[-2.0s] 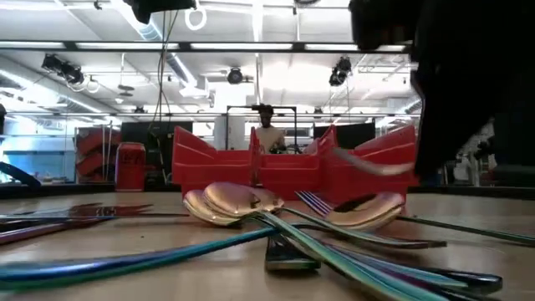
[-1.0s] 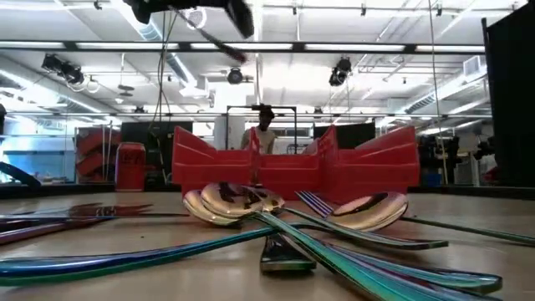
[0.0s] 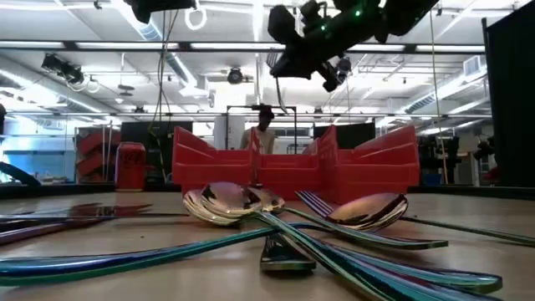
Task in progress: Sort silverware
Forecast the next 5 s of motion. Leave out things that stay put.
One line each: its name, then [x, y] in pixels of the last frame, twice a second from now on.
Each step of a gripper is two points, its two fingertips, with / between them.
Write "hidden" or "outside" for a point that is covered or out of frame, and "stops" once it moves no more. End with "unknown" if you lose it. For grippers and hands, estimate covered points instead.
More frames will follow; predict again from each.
iridescent fork: [278, 82] [294, 127] hidden hidden hidden hidden hidden hidden hidden hidden hidden
right gripper: [272, 71]/[275, 75] [288, 117]/[293, 121] [272, 90]/[281, 101] [317, 53]/[320, 68] [363, 15]/[359, 34] [374, 53]/[372, 61] [398, 157]/[391, 153] [370, 99]/[367, 95] [405, 163]/[392, 159] [411, 185]/[393, 177] [440, 234]/[423, 217]

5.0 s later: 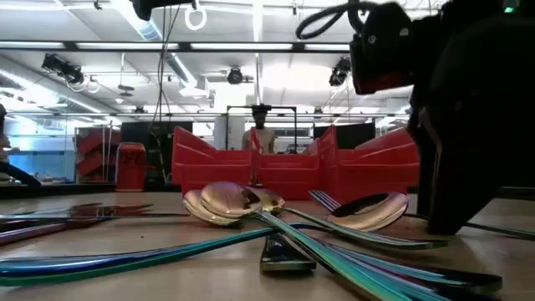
iridescent fork: [425, 217] [423, 215] [395, 157] [368, 98] [338, 76] [305, 106] [286, 124] hidden hidden hidden hidden
right gripper: [440, 234]/[423, 217] [405, 225]/[400, 221] [371, 161]/[367, 157] [337, 97]/[333, 94] [308, 70]/[306, 69] [289, 99]/[291, 101] [278, 116]/[282, 120] outside outside outside outside

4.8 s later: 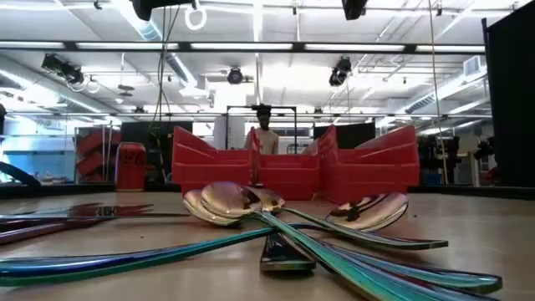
left gripper: outside outside outside outside outside outside outside outside [85, 25]/[111, 30] [33, 113]/[53, 115] outside

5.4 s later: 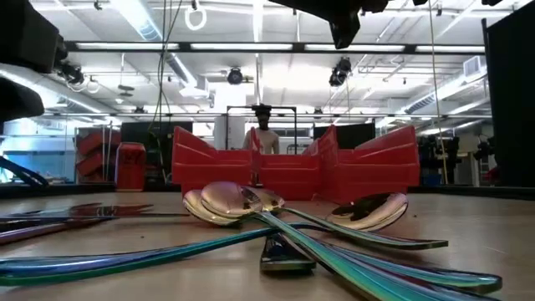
iridescent table knife: [79, 217] [79, 217] [79, 217] [82, 221] [81, 219] [78, 222] [76, 224] [76, 224] [73, 224] [76, 225] [62, 167]
left gripper: outside outside outside outside outside [0, 192]/[10, 187] [0, 191]/[21, 187] [1, 205]/[22, 199] [6, 225]/[18, 218] [11, 233]/[19, 226] outside

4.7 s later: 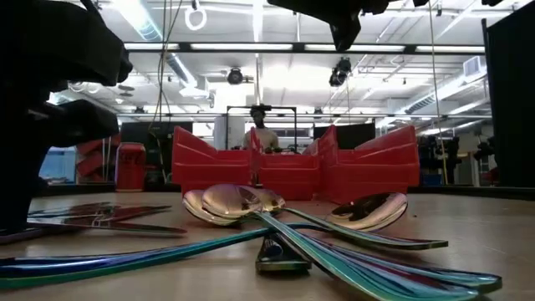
iridescent table knife: [79, 225] [51, 128] [24, 32] [89, 10] [178, 8] [238, 8] [254, 14] [255, 18] [261, 19] [289, 29] [317, 70]
right gripper: [267, 0]/[269, 1] outside outside outside outside [256, 0]/[261, 0] [257, 0]/[262, 0] [257, 0]/[262, 0] [261, 0]/[266, 0] [281, 23]/[285, 26] [308, 74]/[312, 78]

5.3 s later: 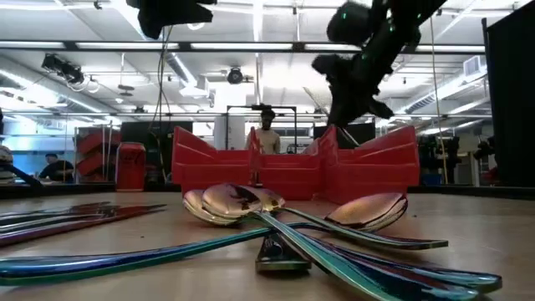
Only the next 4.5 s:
left gripper: [216, 1]/[211, 18] [205, 20]/[201, 34] [176, 66]/[173, 70] [124, 123]/[128, 123] [162, 88]/[159, 108] [194, 52]/[185, 85] [198, 43]/[189, 71] [202, 34]/[193, 57] [195, 46]/[187, 67] [193, 51]/[186, 70]
right gripper: [328, 123]/[334, 126] [320, 111]/[332, 123] [301, 65]/[308, 82] [293, 28]/[296, 43] [315, 14]/[315, 31] [316, 14]/[313, 39] [293, 17]/[289, 50] [270, 20]/[264, 61] [308, 51]/[303, 91] [280, 45]/[279, 66]

